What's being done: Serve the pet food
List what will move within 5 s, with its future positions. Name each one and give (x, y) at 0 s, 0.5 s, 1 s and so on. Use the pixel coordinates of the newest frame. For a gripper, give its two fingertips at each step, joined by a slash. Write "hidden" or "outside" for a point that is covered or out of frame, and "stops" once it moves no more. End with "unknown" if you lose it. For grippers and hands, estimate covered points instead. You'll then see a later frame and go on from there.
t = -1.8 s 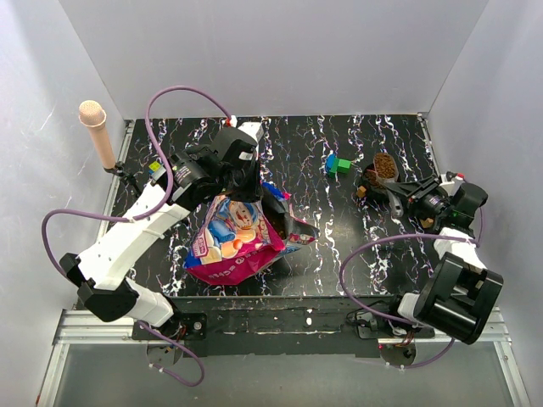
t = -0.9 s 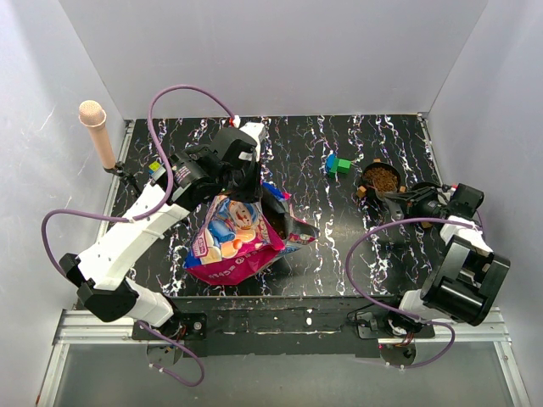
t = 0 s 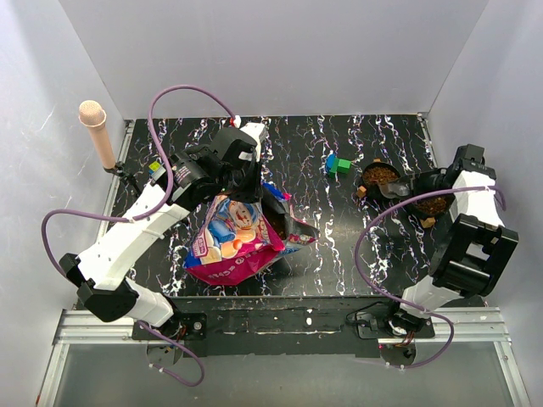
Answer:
pink and blue pet food bag: (245, 237) (245, 237) (245, 237) (245, 237) (245, 239) (246, 242) (248, 244) (247, 244) (238, 244) (232, 244) (232, 244)
clear plastic scoop: (393, 188) (394, 188) (397, 188) (372, 192) (334, 216) (310, 243) (297, 239) hidden hidden (292, 237) (287, 236)
robot's left gripper: (260, 193)/(262, 194) (260, 193)/(262, 193) (260, 193)/(261, 193) (259, 193)/(260, 194) (267, 199)/(268, 199) (287, 212)/(289, 213) (301, 219)/(303, 219) (297, 219)/(298, 219) (271, 207)/(272, 207) stops
robot's right gripper: (389, 185)/(390, 191) (389, 186)/(390, 193) (393, 183)/(394, 190) (381, 184)/(385, 190) (335, 235)/(340, 235) (309, 249)/(314, 249) (292, 248)/(298, 249) (264, 241)/(268, 243) (298, 246)/(299, 247) (295, 245)/(296, 247) (289, 244)/(291, 246)

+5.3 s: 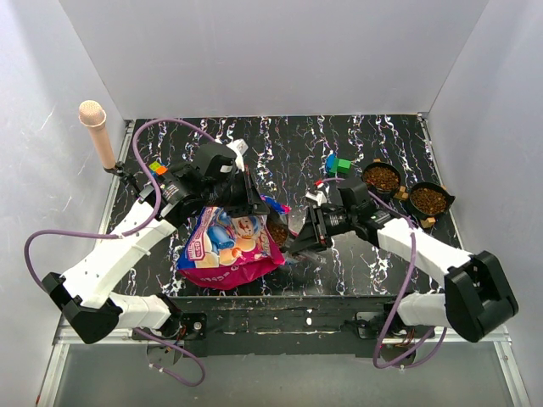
pink and blue pet food bag: (232, 244) (232, 244) (232, 243) (234, 240) (238, 238) (241, 237) stops
clear plastic scoop: (287, 237) (295, 240) (304, 240) (312, 233) (330, 209) (351, 187) (377, 169) (411, 188) (425, 201) (428, 206) (428, 205)
robot's left gripper: (267, 210)/(269, 210) (267, 210)/(269, 209) (267, 208)/(269, 207) (265, 198)/(266, 198) (256, 194)/(257, 194) (254, 194)/(256, 194) (256, 195)/(258, 195) stops
robot's right gripper: (289, 250)/(291, 252) (299, 251)/(300, 253) (312, 255)/(313, 256) (317, 251)/(318, 254) (329, 231)/(329, 233) (350, 197)/(351, 201) (372, 177)/(372, 181) (401, 194)/(400, 198) (420, 203)/(419, 208) (422, 206)/(420, 211) (425, 202)/(422, 208)

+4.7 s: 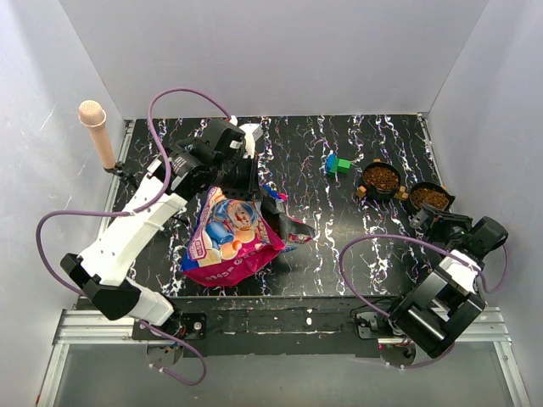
clear plastic scoop: (428, 206) (427, 204) (426, 200) (426, 195) (424, 192) (426, 187) (420, 181) (353, 196) (338, 218) (343, 225) (347, 226)
robot's left gripper: (260, 197)/(261, 197) (260, 197)/(262, 197) (260, 197)/(262, 197) (261, 197)/(262, 197) (261, 197)/(262, 197) (261, 197)/(262, 197) (261, 197)/(262, 197) (255, 194)/(257, 195) (248, 194)/(250, 194) stops
robot's right gripper: (423, 206)/(421, 211) (424, 200)/(421, 206) (421, 199)/(418, 205) (426, 186)/(422, 192) (421, 182)/(417, 189) (425, 178)/(420, 184) (425, 179)/(422, 186) (334, 199)/(338, 203) (330, 225)/(336, 226) (329, 219)/(350, 220) (264, 227)/(285, 220)

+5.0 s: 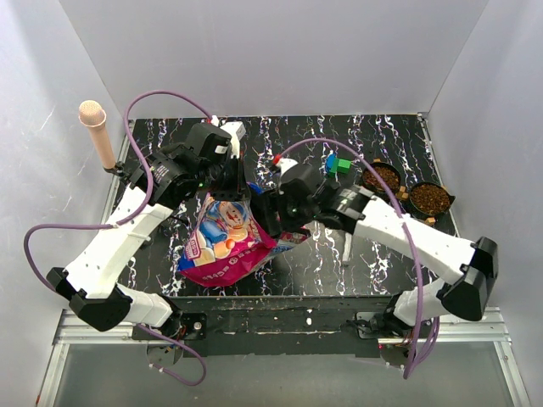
pink and blue pet food bag: (237, 237) (236, 237) (233, 241) (250, 234) (273, 225) (275, 228) (277, 229) (278, 230) (278, 230) (275, 237) (272, 243)
clear plastic scoop: (347, 226) (330, 226) (326, 226) (332, 224) (342, 222) (340, 222) stops
robot's left gripper: (249, 195)/(251, 195) (248, 196)/(249, 196) (247, 199)/(249, 200) (250, 200)/(270, 204) (243, 180)/(271, 189) (253, 229)/(270, 239) (264, 233)/(274, 243) (266, 237)/(267, 238) (264, 244)/(265, 246) stops
robot's right gripper: (261, 229)/(282, 221) (267, 212)/(284, 207) (268, 209)/(268, 209) (292, 197)/(292, 197) (316, 185)/(316, 185) (318, 184)/(318, 184) (323, 179)/(323, 179) (306, 146)/(319, 155) (318, 202)/(325, 179) (291, 221)/(283, 188) (281, 233)/(269, 208)

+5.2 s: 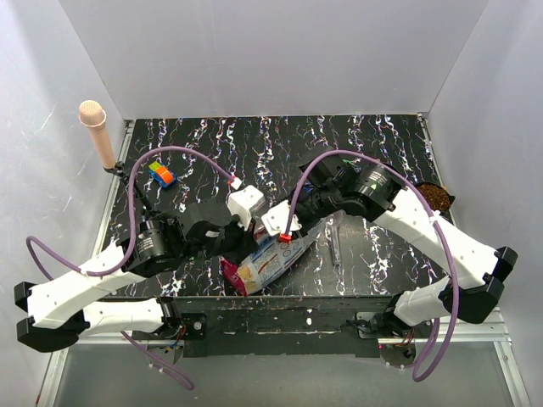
pink and blue pet food bag: (271, 244) (273, 244) (277, 242) (277, 241) (277, 240) (277, 238) (277, 237) (278, 236) (278, 234) stops
robot's left gripper: (259, 246)/(260, 247) (263, 236)/(273, 246) (271, 235)/(272, 236) (270, 233)/(273, 236) (269, 233)/(270, 234) (266, 231)/(267, 233) (266, 230)/(267, 231) (265, 228)/(266, 229) (265, 228)/(266, 229) (264, 228)/(265, 229) (261, 231)/(263, 233)
robot's right gripper: (282, 225)/(276, 213) (285, 217)/(285, 217) (293, 209)/(291, 204) (298, 201)/(298, 201) (301, 199)/(300, 196) (300, 193)/(300, 193) (305, 187)/(305, 186) (311, 181)/(310, 176) (317, 172)/(317, 172) (322, 167)/(322, 161) (344, 146)/(348, 135)

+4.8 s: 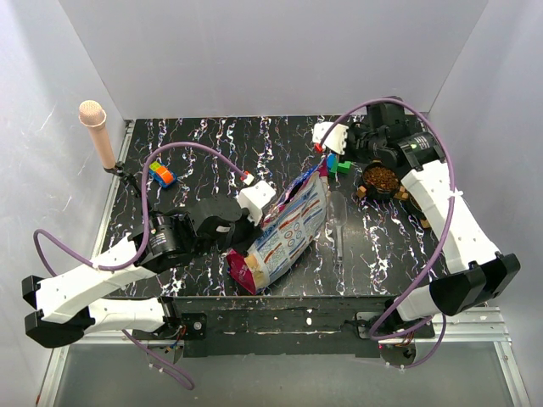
pink and blue pet food bag: (280, 230) (280, 230) (279, 232) (277, 236) (269, 210) (256, 207) (260, 212) (266, 220) (271, 229) (274, 232) (274, 233)
robot's left gripper: (262, 231)/(263, 233) (254, 219)/(273, 238) (278, 187)/(311, 208) (300, 188)/(301, 189) (257, 155)/(258, 155) (248, 149)/(250, 148) (247, 154)/(248, 153) (226, 168)/(236, 156) (226, 179)/(239, 166) (235, 180)/(236, 178) (234, 181)/(235, 179)
robot's right gripper: (344, 146)/(344, 146) (341, 149)/(368, 135) (341, 194)/(369, 203) (349, 229)/(378, 239) (281, 239)/(307, 223) (254, 212)/(284, 194) (254, 203)/(278, 181) (283, 199)/(283, 199) (293, 213)/(293, 213) (267, 208)/(274, 191) (267, 195)/(268, 192)

